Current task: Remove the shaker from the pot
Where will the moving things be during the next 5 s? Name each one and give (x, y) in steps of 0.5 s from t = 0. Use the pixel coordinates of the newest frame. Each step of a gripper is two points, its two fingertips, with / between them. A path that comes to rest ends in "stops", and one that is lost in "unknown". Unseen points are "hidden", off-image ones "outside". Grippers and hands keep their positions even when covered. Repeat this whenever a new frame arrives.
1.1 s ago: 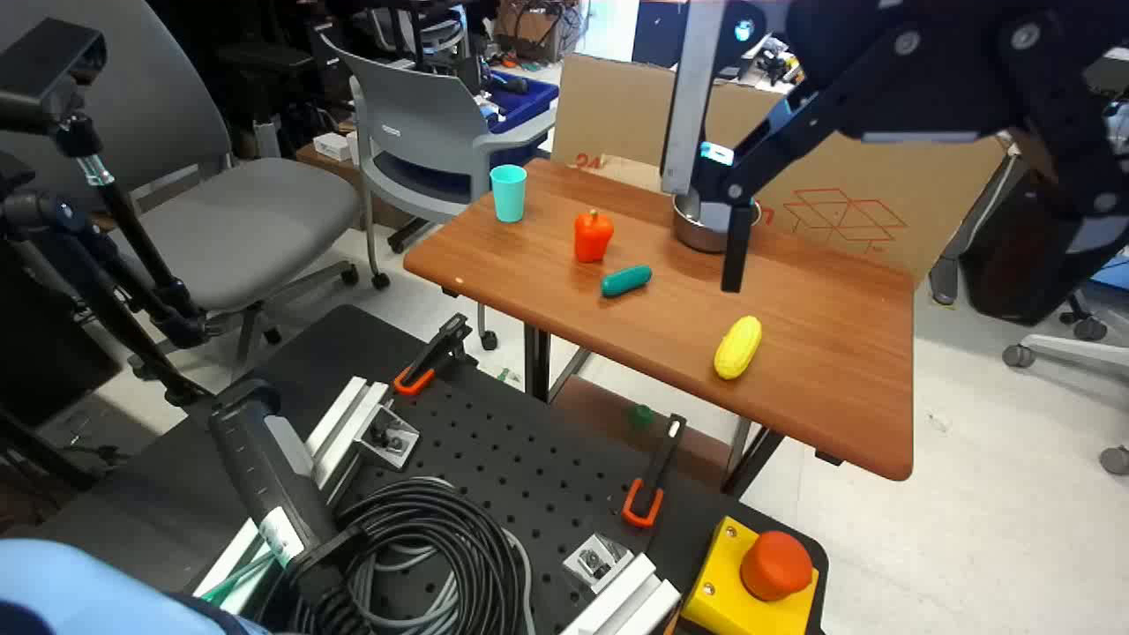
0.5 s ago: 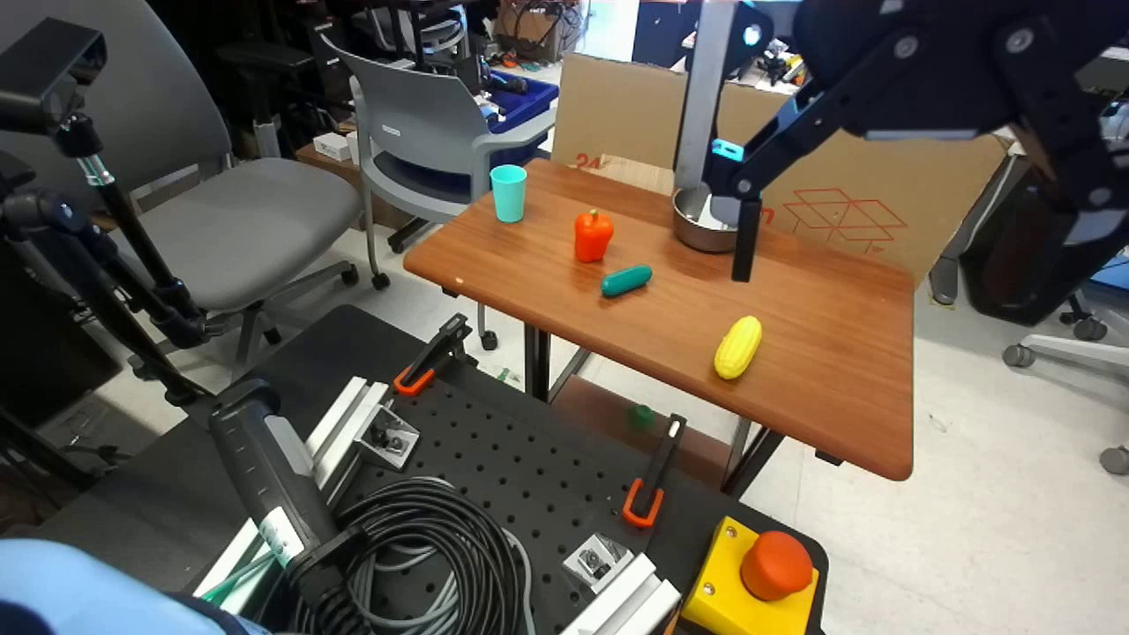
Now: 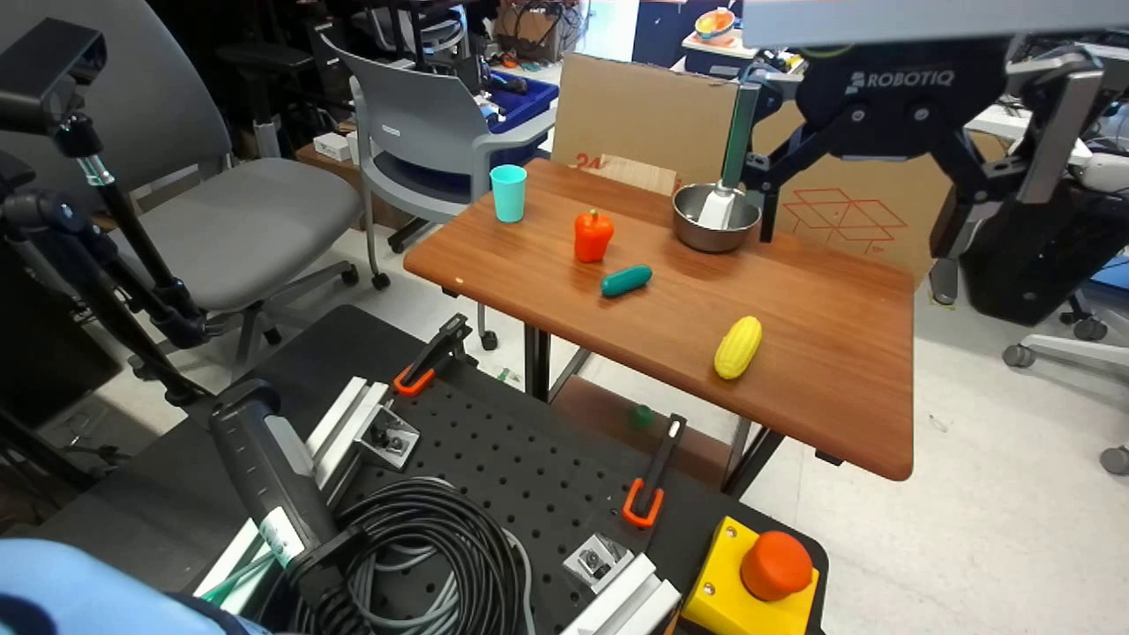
white shaker with silver cap: (716, 206) (716, 206) (716, 206) (716, 206) (716, 206) (719, 181) (721, 155) (825, 64) (976, 205) (952, 279) (901, 342)
gripper: (930, 250)/(774, 238) (849, 188)/(748, 177) (803, 173)/(722, 163) (769, 177)/(700, 166) (749, 196)/(688, 186) (733, 206)/(703, 200) (735, 165)/(712, 161) (848, 48)/(816, 47) (1024, 194)/(975, 192) (939, 294)/(898, 285) (899, 363)/(861, 351)

